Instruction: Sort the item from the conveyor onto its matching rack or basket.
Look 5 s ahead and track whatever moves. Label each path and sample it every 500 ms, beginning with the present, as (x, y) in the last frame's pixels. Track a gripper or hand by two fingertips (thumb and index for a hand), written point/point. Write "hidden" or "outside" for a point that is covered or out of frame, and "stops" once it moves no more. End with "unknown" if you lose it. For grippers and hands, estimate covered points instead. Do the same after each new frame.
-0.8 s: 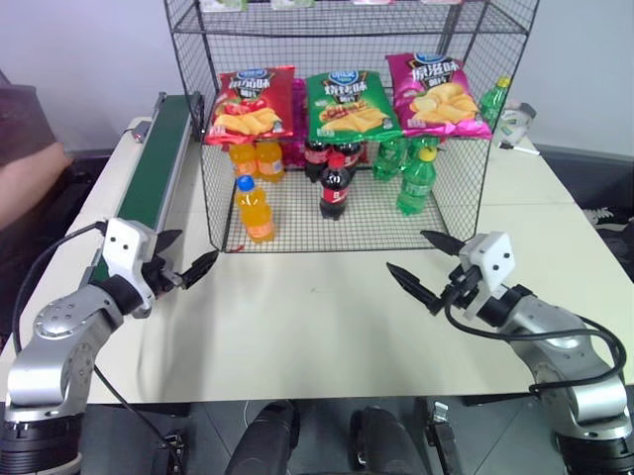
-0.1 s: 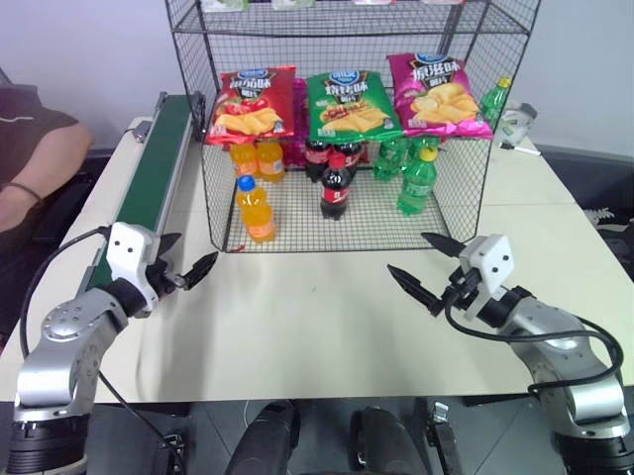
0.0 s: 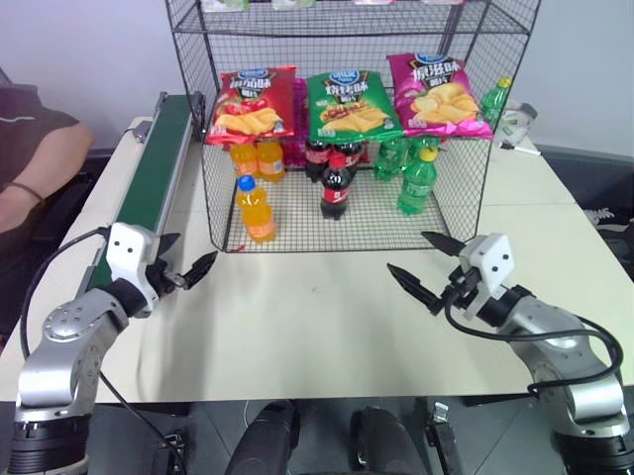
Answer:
orange soda bottle with blue cap: (256, 210) (256, 210) (256, 210) (243, 199) (198, 144) (153, 90) (149, 103) (141, 122) (131, 144) (119, 171) (104, 201)
left gripper: (180, 234)/(217, 251) (176, 235)/(214, 252) (172, 236)/(210, 252) (169, 236)/(208, 251) (168, 233)/(207, 248) (166, 231)/(207, 245) (153, 234)/(193, 244) (123, 233)/(168, 239) (94, 233)/(145, 234) (74, 236)/(132, 232) (54, 234)/(116, 228)
right gripper: (386, 263)/(421, 233) (384, 264)/(418, 233) (383, 264)/(416, 233) (379, 265)/(411, 233) (364, 269)/(396, 236) (350, 273)/(380, 238) (337, 291)/(366, 254) (332, 296)/(360, 258) (328, 291)/(356, 254) (324, 287)/(353, 249) (320, 286)/(349, 249)
human hand: outside outside outside (225, 171)/(242, 170) (178, 118)/(194, 116) (130, 66)/(146, 62) outside outside outside outside outside

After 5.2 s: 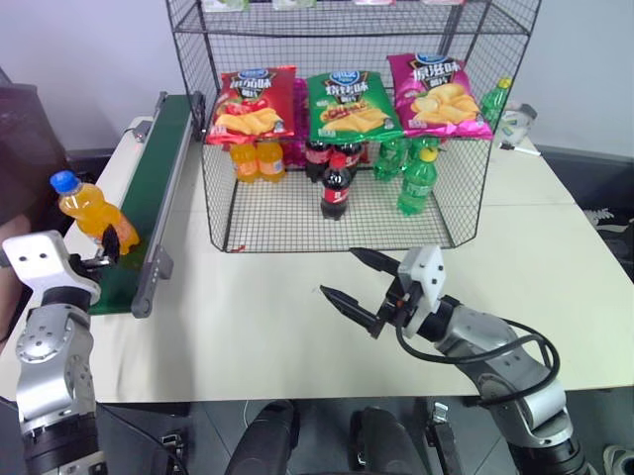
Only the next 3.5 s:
orange soda bottle with blue cap: (97, 215) (81, 251) (97, 213) (187, 199) (258, 202) (255, 209) stops
left gripper: (50, 233)/(110, 225) (55, 230)/(99, 221) (71, 190)/(118, 184) (170, 183)/(210, 179) (245, 186)/(273, 184) (242, 193)/(273, 191) (222, 193)/(267, 197) (210, 191)/(251, 202)
right gripper: (320, 286)/(349, 248) (316, 286)/(345, 248) (318, 289)/(346, 252) (330, 283)/(361, 250) (345, 279)/(378, 249) (344, 274)/(378, 244) stops

